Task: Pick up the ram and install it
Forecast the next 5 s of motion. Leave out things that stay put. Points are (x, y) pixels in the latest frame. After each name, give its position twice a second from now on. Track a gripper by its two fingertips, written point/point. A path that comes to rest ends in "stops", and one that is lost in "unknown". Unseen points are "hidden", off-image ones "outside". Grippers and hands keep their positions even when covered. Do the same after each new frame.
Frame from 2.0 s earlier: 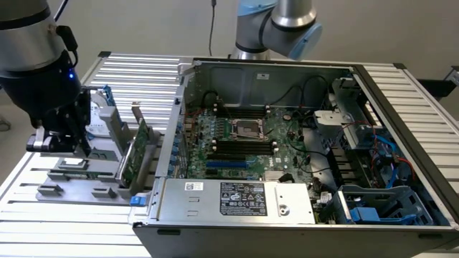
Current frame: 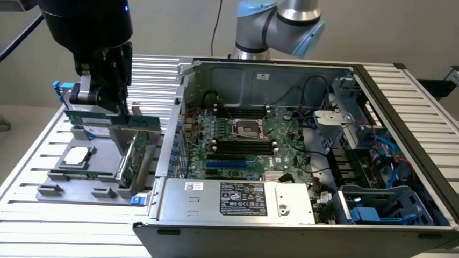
green RAM stick: (113, 121) (128, 119) (144, 118) (160, 116) (173, 112) (187, 107) (200, 102) (211, 100) (221, 97) (230, 95) (237, 94)
gripper: (124, 119)/(124, 121) (139, 115)/(139, 116) (155, 115)/(155, 116) (172, 113)/(172, 115) (186, 109)/(186, 111) (198, 105)/(198, 107) (209, 101)/(209, 103) (219, 98)/(219, 100) (228, 96)/(228, 97) (237, 94)/(237, 95) (245, 93)/(245, 94)

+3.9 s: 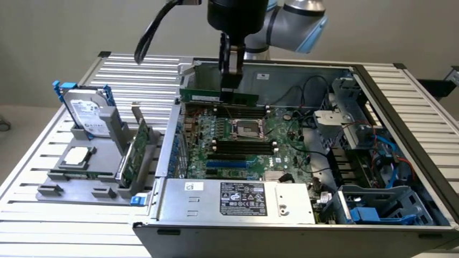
green RAM stick: (219, 97) (228, 96) (236, 94) (242, 93) (248, 92) (252, 91) stops
gripper: (226, 96)/(226, 98) (235, 94)/(235, 96) (243, 93)/(244, 94) (251, 91)/(252, 93) (258, 90)/(259, 91) stops

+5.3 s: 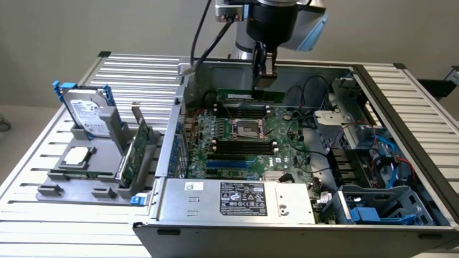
green RAM stick: (251, 96) (249, 100) (249, 104) (249, 109) (248, 115) (248, 120) (247, 123) (248, 126) (248, 129) (248, 132) (248, 135)
gripper: (256, 94)/(256, 95) (255, 98)/(255, 99) (254, 102)/(254, 103) (254, 107)/(254, 108) (254, 113)/(254, 114) (253, 119)/(254, 120) (253, 121)/(253, 123) (254, 124)/(255, 125) (254, 127)/(255, 128) (254, 130)/(254, 131) (253, 133)/(253, 134)

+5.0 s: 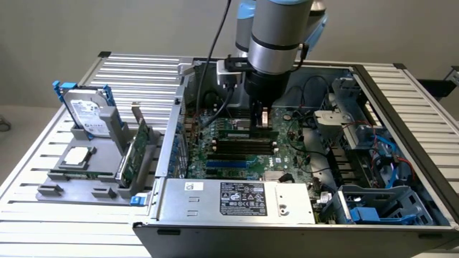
green RAM stick: (248, 135) (247, 137) (246, 140) (246, 142) stops
gripper: (253, 133)/(253, 134) (252, 135)/(252, 137) (251, 138)/(251, 139) (251, 140)/(251, 142) stops

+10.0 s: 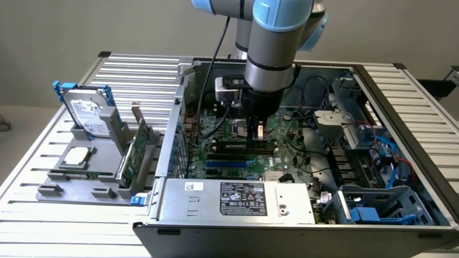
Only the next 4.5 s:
gripper: (250, 144)/(250, 145) (250, 144)/(250, 145) (250, 144)/(250, 145) (250, 144)/(250, 145) (250, 144)/(250, 146) (249, 143)/(250, 148) (250, 137)/(251, 146) (250, 133)/(251, 143) (249, 134)/(250, 140) (247, 136)/(247, 136)

